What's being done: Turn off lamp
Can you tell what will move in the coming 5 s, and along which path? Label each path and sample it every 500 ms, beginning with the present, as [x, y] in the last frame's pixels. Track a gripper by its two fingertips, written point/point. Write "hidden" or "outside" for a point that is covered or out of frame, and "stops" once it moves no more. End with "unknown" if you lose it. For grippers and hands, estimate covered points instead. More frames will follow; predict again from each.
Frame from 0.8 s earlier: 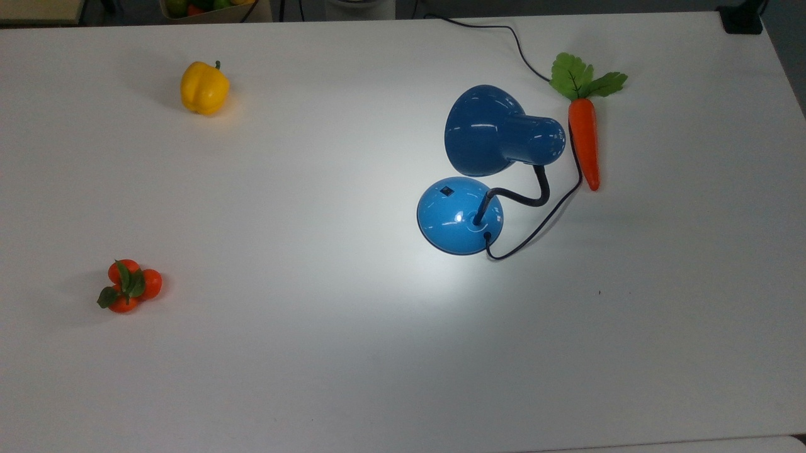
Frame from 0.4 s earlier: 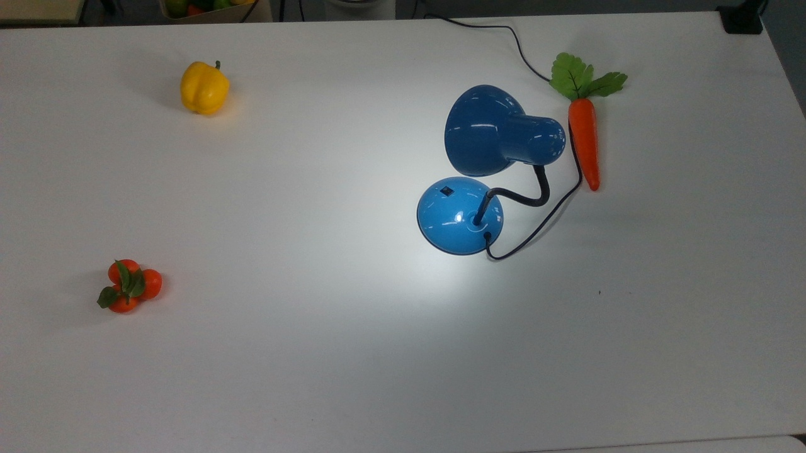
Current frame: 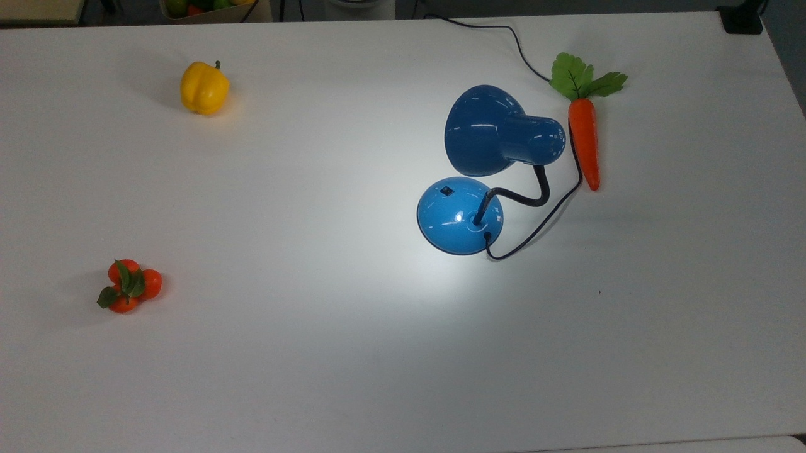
gripper: outside outside outside [281, 10]/[282, 10] [338, 82]/[338, 82] [380, 134]/[381, 133] [414, 165]/[414, 165] [442, 175]/[442, 174] [447, 190]/[447, 190] [447, 191]/[448, 191] [429, 184]/[430, 184]

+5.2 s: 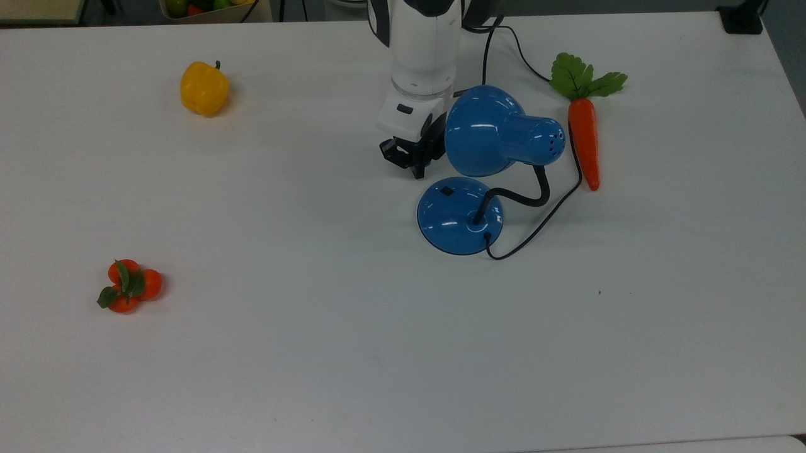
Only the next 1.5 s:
gripper: [421, 179]/[421, 178] [355, 144]/[355, 144] [294, 83]/[295, 83] [285, 33]/[294, 33]

